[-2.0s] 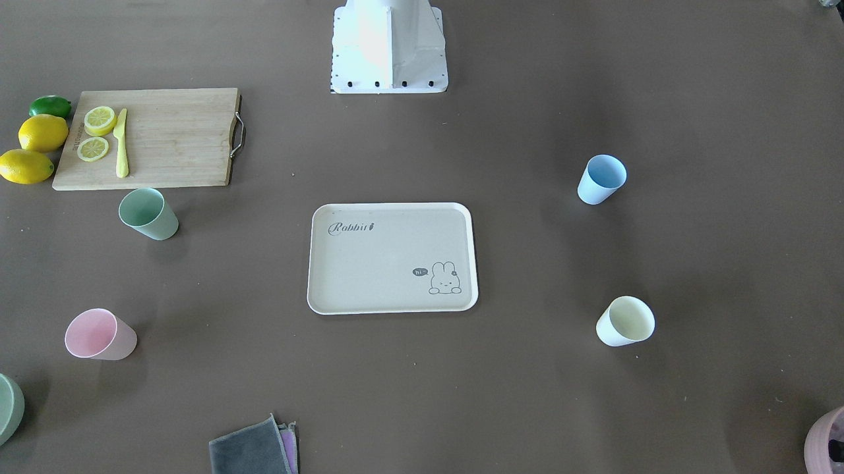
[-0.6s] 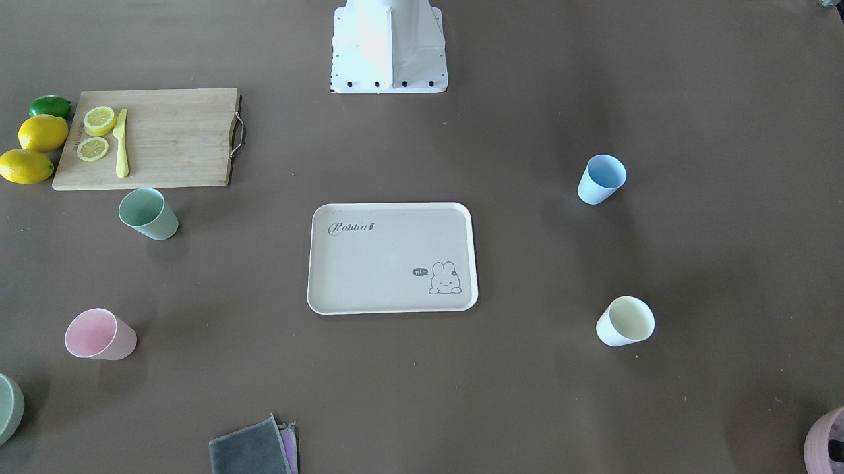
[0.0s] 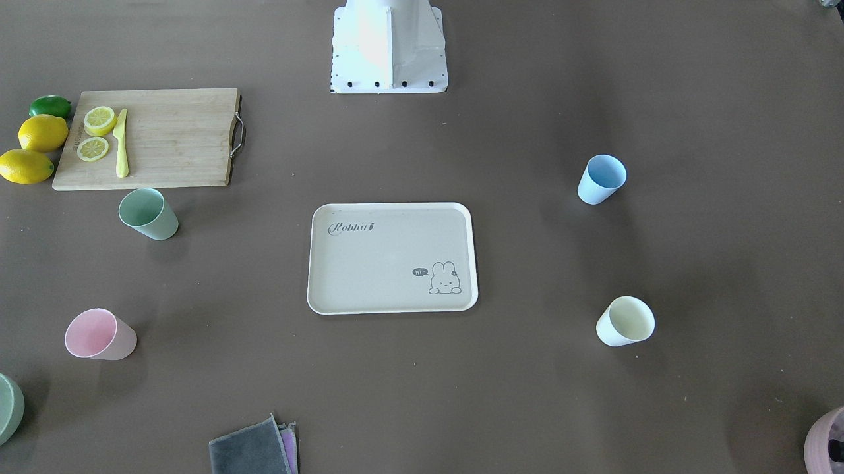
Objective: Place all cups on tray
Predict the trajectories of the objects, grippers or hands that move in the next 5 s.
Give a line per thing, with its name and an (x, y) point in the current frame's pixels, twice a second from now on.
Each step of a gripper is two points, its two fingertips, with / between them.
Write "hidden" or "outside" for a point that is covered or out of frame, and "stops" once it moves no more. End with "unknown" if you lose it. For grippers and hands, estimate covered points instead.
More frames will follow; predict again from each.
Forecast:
green cup: (148, 213) (148, 213) (148, 213) (148, 213) (149, 213) (186, 211) (223, 209) (277, 211) (327, 212) (329, 216) (331, 220)
robot's left gripper: outside outside outside outside outside outside/(827, 138) (765, 164)/(725, 160) (703, 169)/(664, 165) (673, 170)/(634, 165) (652, 174)/(613, 168) (631, 178)/(607, 176)
robot's right gripper: outside (12, 197)/outside (101, 193)/(54, 208) (138, 201)/(94, 214) (143, 214)/(116, 222) (145, 216)/(144, 216) (207, 215)/(206, 215) (288, 214)/(287, 214) (312, 216)/(311, 216) (305, 225)/(276, 226) (245, 228)/(198, 230)

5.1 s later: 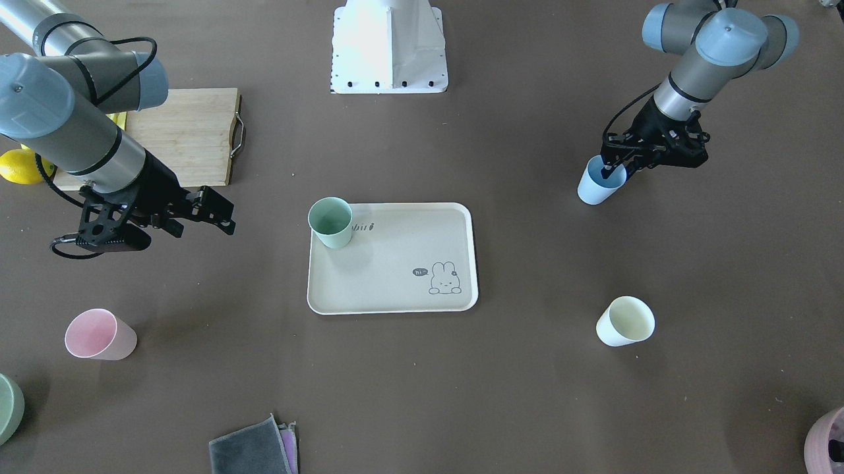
blue cup: (601, 179) (543, 191) (484, 202) (432, 213) (420, 218) stops
pink cup: (100, 334) (100, 334) (100, 334) (100, 334) (100, 334) (100, 334) (104, 333) (174, 312) (245, 291) (308, 271) (335, 262)
robot's left gripper: (624, 178)/(603, 176) (571, 182)/(570, 182) (484, 203)/(482, 203) (446, 214)/(444, 214) (444, 216)/(432, 215) (464, 216)/(418, 212) (476, 225)/(428, 220) (523, 245)/(473, 238) (645, 265)/(591, 254) (726, 291)/(670, 281) (721, 316)/(666, 307)
robot's right gripper: (232, 230)/(184, 233) (179, 244)/(130, 246) (108, 274)/(55, 275) (82, 294)/(29, 292) (85, 319)/(36, 311) (91, 327)/(46, 316) (97, 324)/(61, 316) (97, 321)/(96, 320) (229, 292)/(228, 292) (310, 259)/(308, 259) (325, 257)/(315, 256)

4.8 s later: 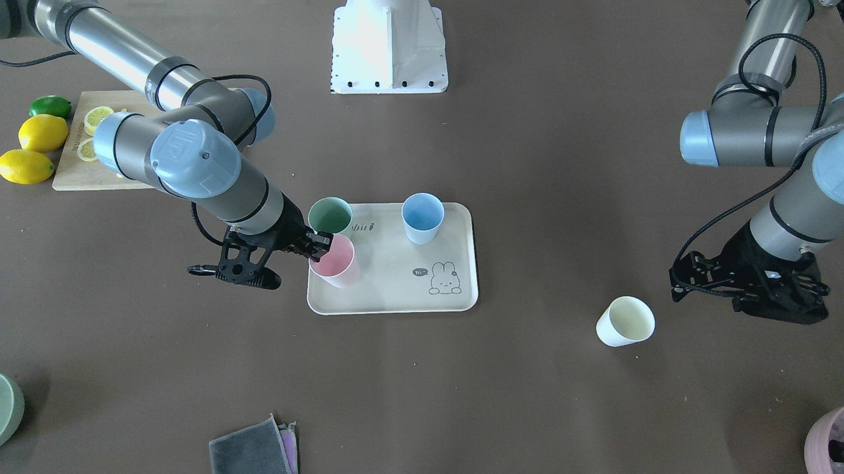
cream cup: (625, 321) (625, 321) (601, 315) (520, 296) (441, 276) (434, 272) (426, 269) stops
robot's left gripper: (729, 308)/(673, 299) (690, 317)/(639, 309) (653, 318)/(633, 314) (577, 308)/(576, 307) (462, 273)/(461, 273) (477, 270)/(447, 266) (630, 273)/(579, 261) (796, 255)/(741, 241) outside/(817, 223) outside/(826, 210) outside/(827, 204)
robot's right gripper: (318, 257)/(316, 256) (337, 256)/(305, 252) (338, 256)/(291, 250) (312, 255)/(266, 250) (258, 265)/(210, 262) (229, 272)/(181, 269) (133, 276)/(81, 279) (3, 261)/outside outside outside outside

